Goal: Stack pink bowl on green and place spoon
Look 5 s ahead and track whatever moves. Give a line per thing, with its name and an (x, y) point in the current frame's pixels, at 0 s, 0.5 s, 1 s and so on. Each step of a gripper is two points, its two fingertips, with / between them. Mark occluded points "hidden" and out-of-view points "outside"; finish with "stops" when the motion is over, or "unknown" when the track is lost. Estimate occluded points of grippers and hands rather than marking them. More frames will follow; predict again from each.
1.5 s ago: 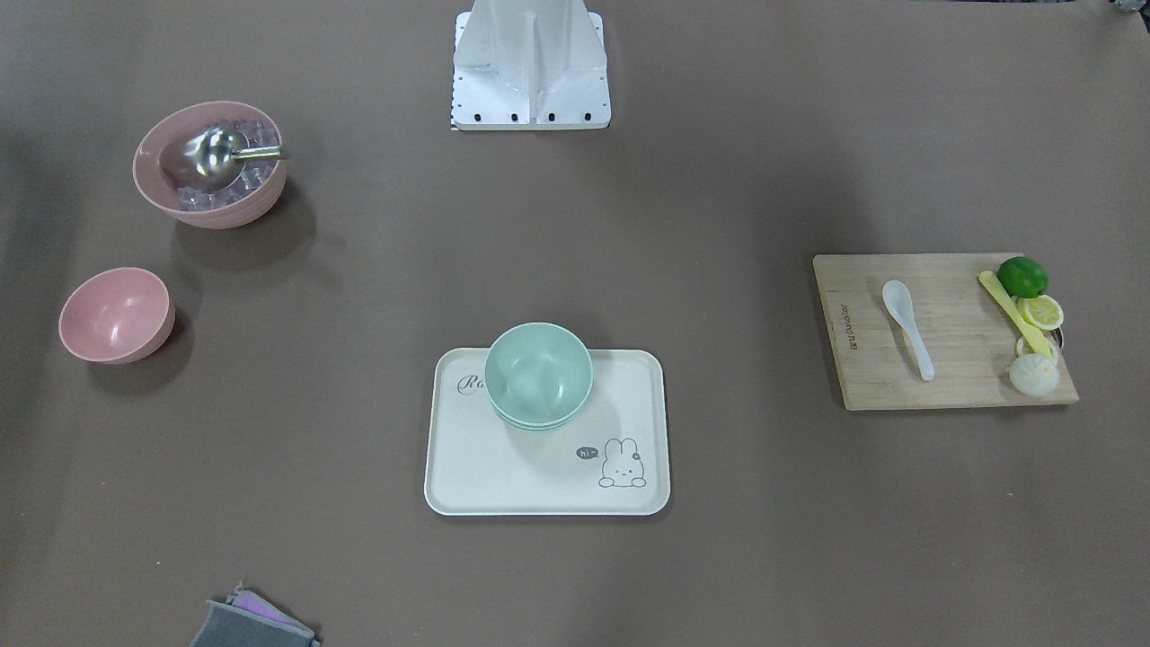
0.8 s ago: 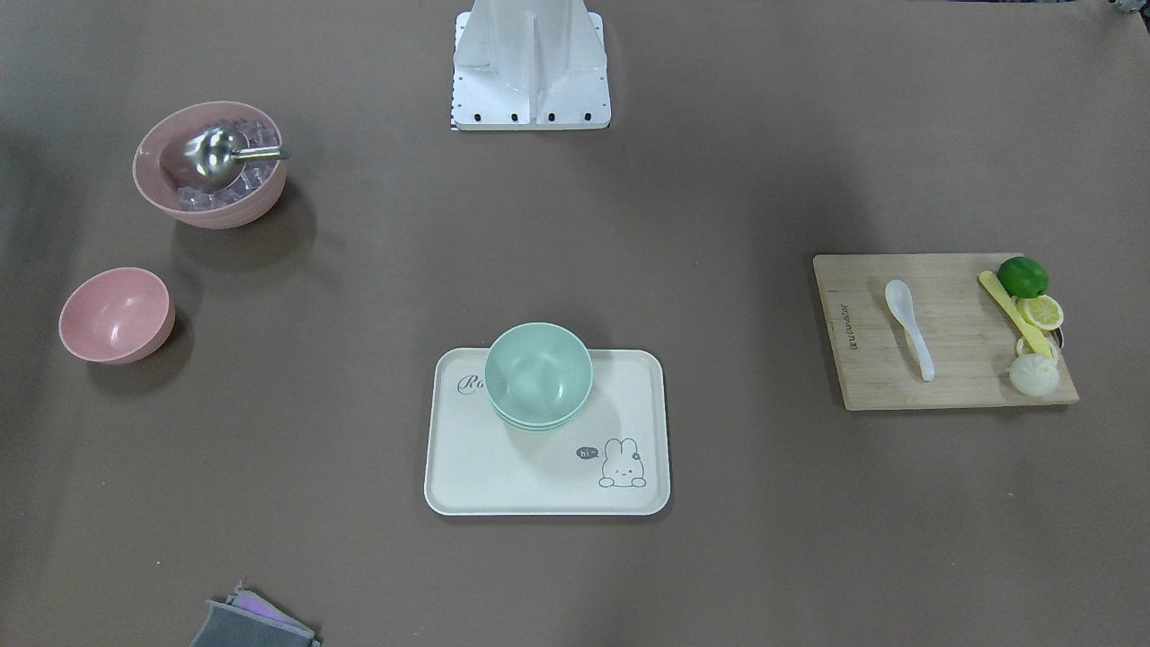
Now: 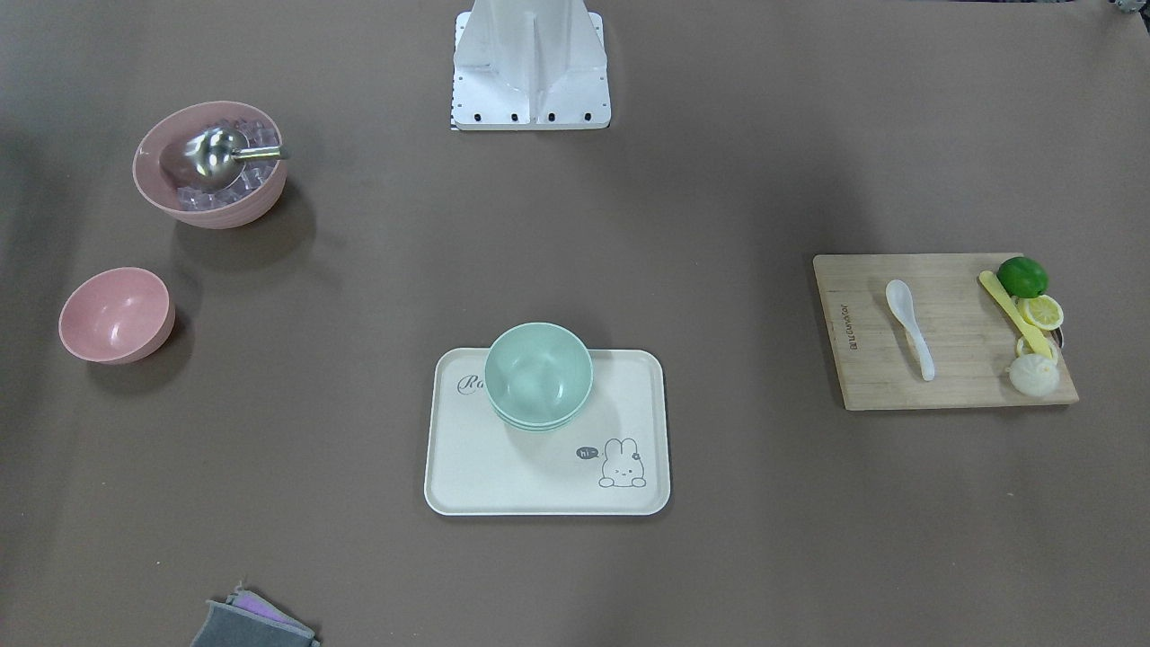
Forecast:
robot's left gripper: outside outside outside outside outside outside (1145, 372)/(1055, 353) (1094, 394)/(1007, 376) (1089, 398)/(1006, 388) stops
robot's right gripper: outside outside outside outside outside outside outside outside (55, 337)/outside (98, 315)/(43, 334) (82, 325)/(73, 328)

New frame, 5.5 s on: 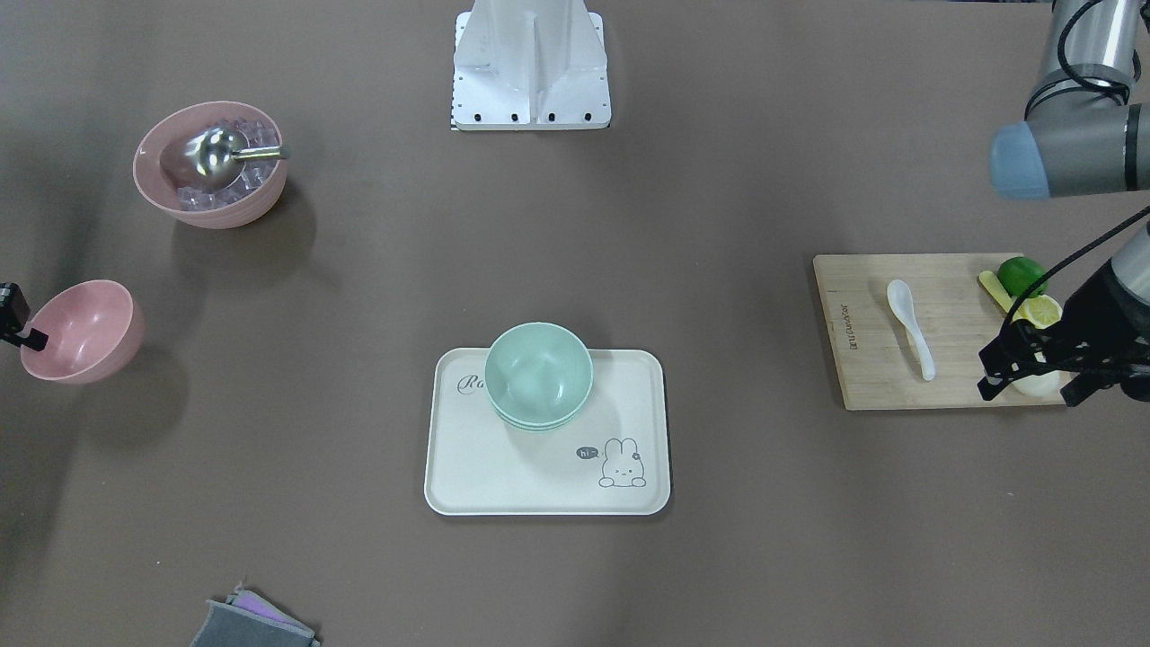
small pink bowl: (81, 332) (78, 370) (91, 390) (133, 378) (175, 367) (211, 359) (264, 364) (324, 369) (387, 369) (452, 360) (513, 348)
robot's left gripper: (1064, 401)/(986, 394) (1022, 371)/(954, 370) (982, 343)/(922, 346) (953, 339)/(897, 343) (934, 341)/(894, 343) (930, 343)/(897, 344) (916, 346)/(906, 346) (923, 341)/(912, 341) stops
robot's right gripper: (45, 345)/(42, 346) (22, 387)/(19, 388) (51, 406)/(48, 406) (102, 396)/(100, 397) (142, 381)/(140, 382) (173, 376)/(170, 377) (199, 378)/(197, 379) (244, 382)/(241, 383) (360, 385)/(357, 385) (445, 363)/(442, 364) (471, 356)/(468, 357)

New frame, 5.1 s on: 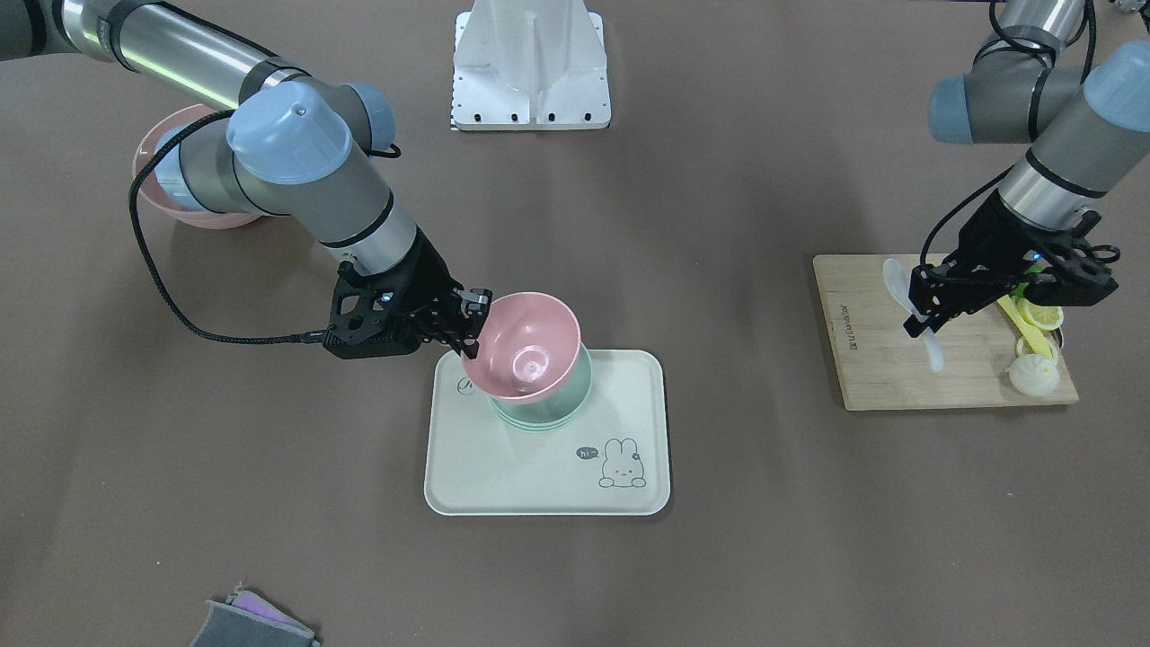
small pink bowl: (521, 347) (529, 347) (535, 348) (535, 365) stops
white spoon: (909, 307) (912, 313) (915, 318) (915, 318) (796, 334) (676, 350) (557, 366) (554, 375) (555, 384) stops
robot's left gripper: (920, 334)/(909, 334) (922, 336)/(911, 336) (924, 347)/(914, 347) (913, 345)/(904, 345) (815, 357)/(806, 357) (621, 380)/(611, 381) (569, 394)/(558, 395) (589, 389)/(532, 394) (652, 394)/(581, 387) (813, 363)/(732, 354) (1031, 346)/(951, 341)
robot's right gripper: (474, 356)/(471, 357) (485, 355)/(482, 356) (489, 354)/(485, 354) (502, 354)/(466, 356) (474, 364)/(406, 367) (344, 389)/(272, 402) (233, 401)/(158, 422) (189, 413)/(112, 435) (53, 420)/outside outside outside

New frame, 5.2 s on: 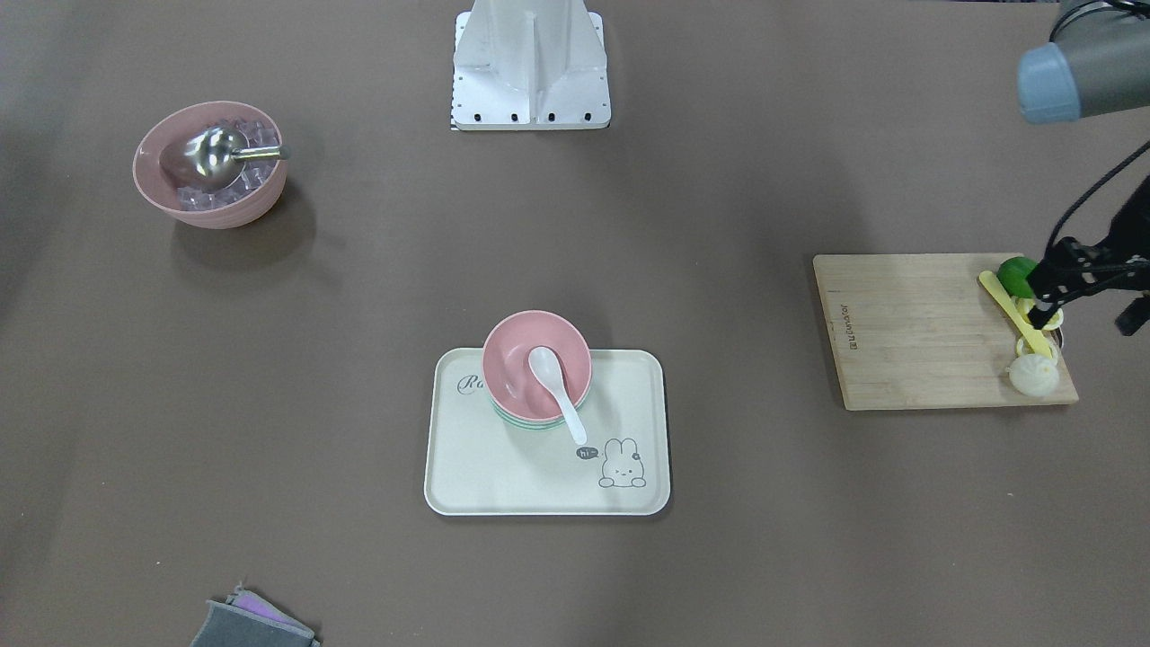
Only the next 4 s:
robot's left gripper: (1113, 333)/(1031, 326) outside outside outside outside stops

